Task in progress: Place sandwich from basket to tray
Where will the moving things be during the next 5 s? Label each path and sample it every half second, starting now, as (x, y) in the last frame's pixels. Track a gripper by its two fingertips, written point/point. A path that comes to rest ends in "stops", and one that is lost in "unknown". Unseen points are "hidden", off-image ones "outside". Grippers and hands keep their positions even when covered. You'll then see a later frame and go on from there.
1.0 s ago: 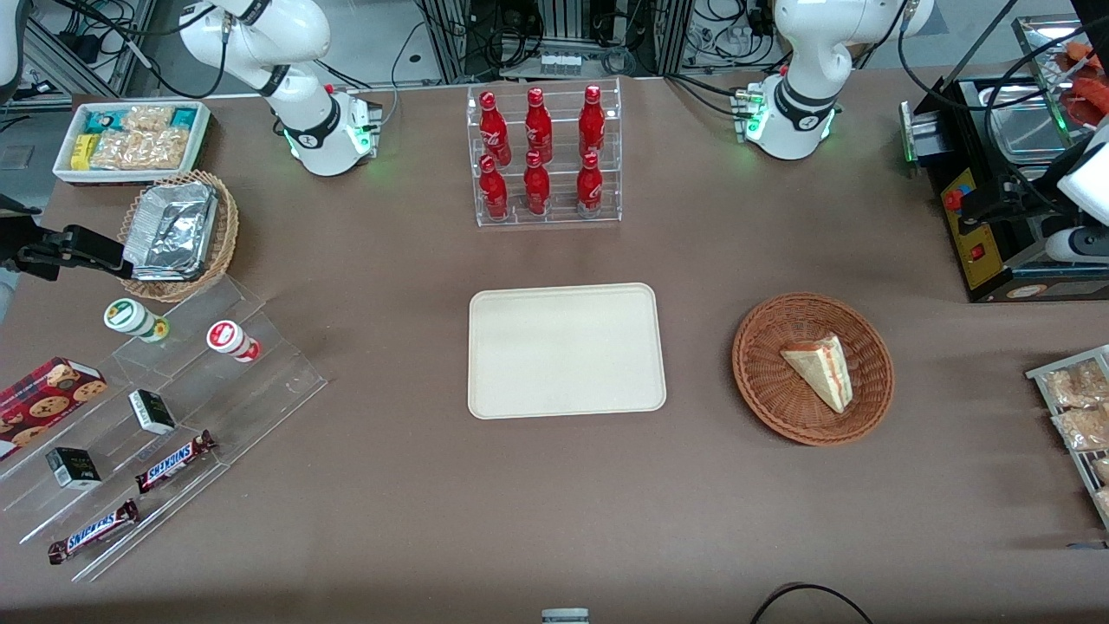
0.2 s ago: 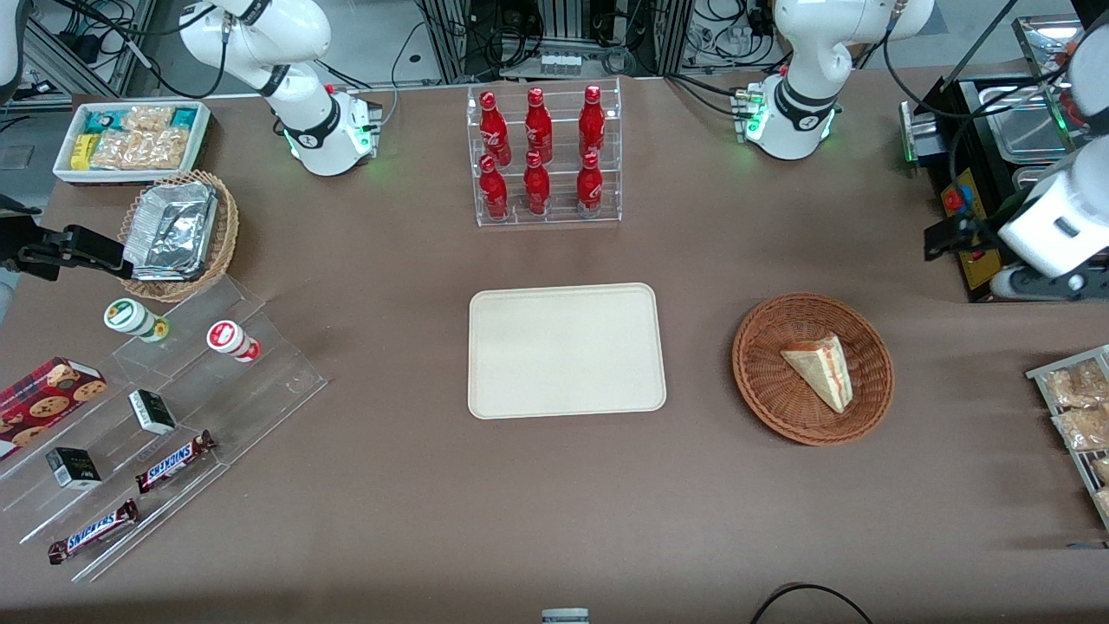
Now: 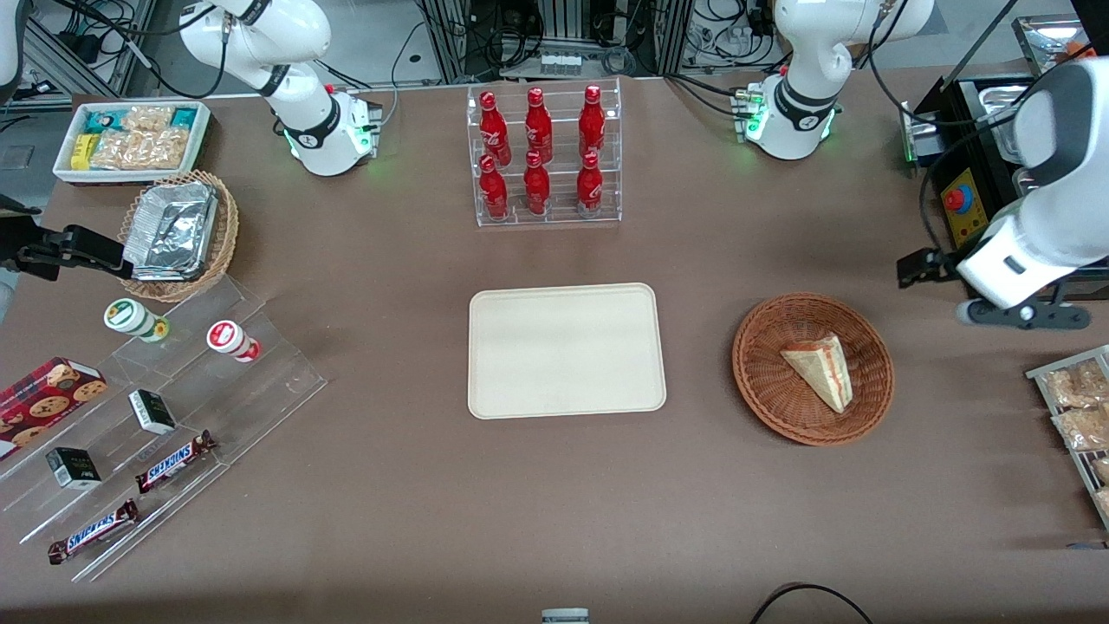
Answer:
triangular sandwich: (821, 369) (821, 369) (821, 369) (821, 369) (821, 369) (821, 369) (820, 370) (798, 375) (705, 370) (612, 364) (583, 361)
gripper: (903, 282)/(968, 286) (871, 317)/(928, 318) (854, 352)/(892, 323) (836, 362)/(864, 325) (822, 366)/(847, 330) (812, 372)/(836, 336) (813, 364)/(825, 347) (798, 362)/(805, 356) (678, 352)/(686, 349) (589, 341)/(597, 338) (565, 330)/(572, 327)

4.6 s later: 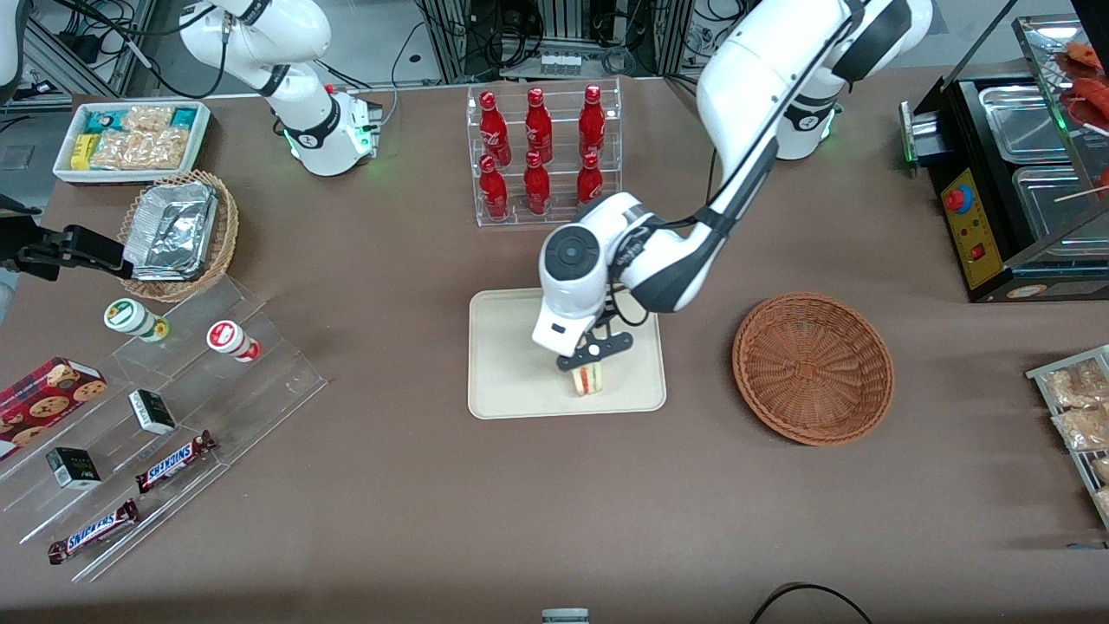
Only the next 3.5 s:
gripper: (577, 337)/(584, 334) (565, 329)/(572, 327) (563, 335)/(574, 331) (545, 353)/(587, 334) (583, 356)/(632, 337) (652, 359)/(706, 342) (754, 350)/(816, 341) (837, 312)/(903, 315)

